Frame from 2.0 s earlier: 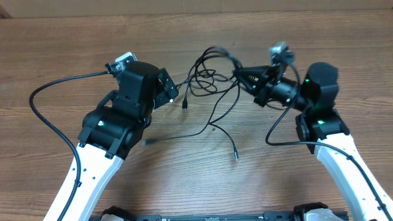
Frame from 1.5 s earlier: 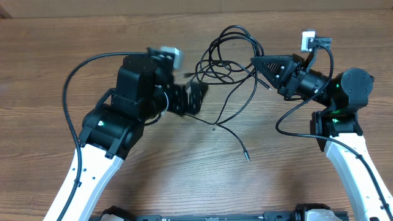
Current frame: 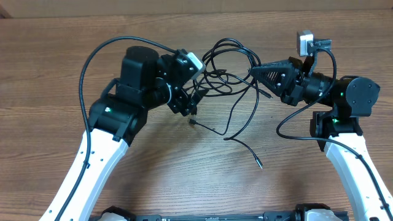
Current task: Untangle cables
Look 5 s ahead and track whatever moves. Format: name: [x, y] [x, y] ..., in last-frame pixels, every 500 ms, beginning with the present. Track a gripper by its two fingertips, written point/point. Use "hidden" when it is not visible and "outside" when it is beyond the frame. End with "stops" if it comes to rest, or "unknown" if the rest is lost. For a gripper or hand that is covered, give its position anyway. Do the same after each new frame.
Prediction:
short black cable: [231, 91] [231, 92] [232, 91] [232, 92] [232, 92] [231, 91] [233, 97] [231, 106] [230, 108] [229, 109] [228, 111]
long black cable: [227, 85] [227, 86] [229, 85] [230, 86] [226, 85] [221, 84] [231, 93] [227, 105] [225, 107] [224, 109] [223, 110]
robot's left gripper: [186, 66]/[207, 90] [193, 70]/[206, 90] [205, 75]/[211, 88] [211, 82]/[211, 82] [205, 76]/[205, 77] [164, 65]/[179, 65] [173, 61]/[193, 71] [190, 64]/[198, 85] [193, 66]/[200, 88] [207, 72]/[214, 91] [208, 73]/[213, 85]
robot's right gripper: [252, 68]/[252, 68] [252, 69]/[252, 69] [252, 70]/[252, 70] [252, 70]/[252, 70] [252, 70]/[252, 70] [252, 70]/[252, 70] [252, 71]/[252, 71] [247, 82]/[247, 82] [246, 85]/[246, 85] [242, 87]/[242, 87] [241, 89]/[241, 89]

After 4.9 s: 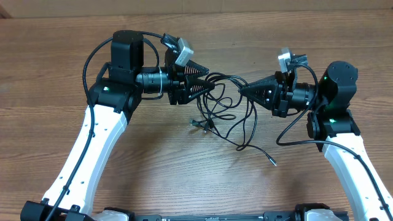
short black cable: [228, 111] [228, 110] [228, 109] [226, 105] [224, 104] [224, 105] [224, 109] stops
long black cable: [223, 110] [223, 109] [220, 106] [212, 99] [205, 97] [201, 100] [199, 108] [199, 112] [201, 113] [201, 114] [204, 115]
robot's left gripper: [208, 73]/[213, 85] [210, 77]/[211, 79] [209, 75]/[209, 76] [182, 66]/[183, 66] [174, 68]/[174, 68] [154, 76]/[154, 76] [147, 112]/[146, 109] [141, 121]/[144, 89] [129, 80]/[158, 71] [156, 65]/[183, 77] [181, 74]/[200, 94]

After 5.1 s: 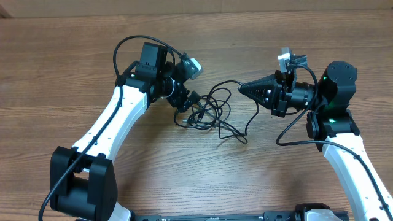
long black cable: [204, 115] [205, 116] [206, 117] [206, 117] [209, 117] [203, 107] [184, 95] [175, 107] [178, 124] [180, 135] [184, 136]
robot's left gripper: [184, 78]/[200, 99] [196, 84]/[208, 108] [204, 88]/[213, 111] [208, 103]/[209, 105] [208, 97]/[208, 97] [188, 75]/[188, 75] [151, 56]/[151, 56] [134, 70]/[134, 70] [118, 111]/[134, 82] [114, 126]/[132, 97] [113, 126]/[131, 97]
robot's right gripper: [241, 88]/[241, 88] [241, 88]/[241, 88] [241, 88]/[241, 88] [241, 88]/[241, 88] [241, 88]/[241, 88] [241, 88]/[241, 88] [241, 89]/[241, 88] [241, 89]/[241, 88] [241, 89]/[241, 89] [242, 86]/[242, 86] [250, 66]/[250, 66]

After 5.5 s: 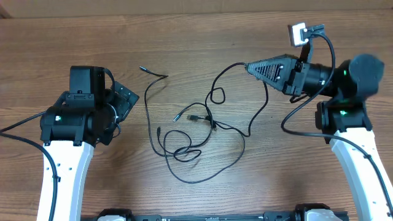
short black cable: [235, 101] [249, 93] [267, 85] [287, 62] [278, 67] [270, 72] [266, 75] [262, 72] [253, 69] [251, 69] [250, 69]
long black cable: [187, 138] [189, 137] [193, 134] [196, 134] stops
robot's left gripper: [113, 126]/[131, 97] [113, 126]/[131, 97] [113, 126]/[131, 97] [113, 126]/[131, 97] [113, 126]/[131, 97] [113, 126]/[131, 97] [115, 126]/[133, 97] [133, 123]/[156, 100] [173, 118]/[200, 105] [202, 119]/[231, 112] [214, 118]/[244, 113]
robot's right gripper: [249, 66]/[249, 66] [292, 48]/[292, 48] [311, 43]/[311, 43] [336, 7]/[336, 7] [318, 9]/[318, 9] [300, 15]/[300, 15] [292, 21]/[292, 21] [288, 16]/[288, 16] [272, 20]/[272, 20] [269, 21]/[269, 21] [267, 22]/[267, 22]

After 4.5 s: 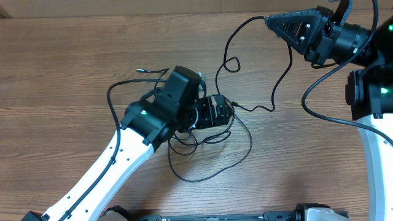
short black cable: [251, 69] [250, 69] [249, 67] [258, 52] [267, 38] [275, 26] [286, 26] [303, 34] [328, 43] [349, 56] [350, 56]
robot's left gripper: [202, 119]/[231, 112] [214, 118]/[244, 113] stops
robot's right gripper: [269, 21]/[269, 21] [267, 22]/[267, 22] [267, 19]/[267, 19] [267, 4]/[267, 4] outside outside outside outside [391, 30]/[391, 30] outside [385, 45]/outside

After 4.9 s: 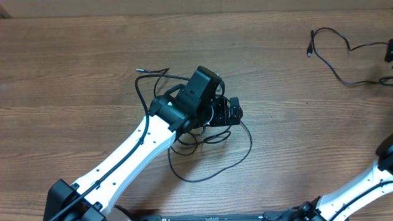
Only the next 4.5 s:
short black cable: [350, 56] [350, 56] [350, 56] [350, 56] [350, 56] [350, 56] [350, 56] [349, 49] [349, 46] [349, 44]
robot's right gripper: [392, 41]/outside [363, 53]/[385, 61] [333, 67]/[361, 71] [338, 78]/[369, 83] [332, 89]/[360, 94] [333, 89]/[361, 95] [335, 79]/[363, 85] [340, 68]/[367, 74] [344, 63]/[372, 69] [344, 58]/[372, 63]

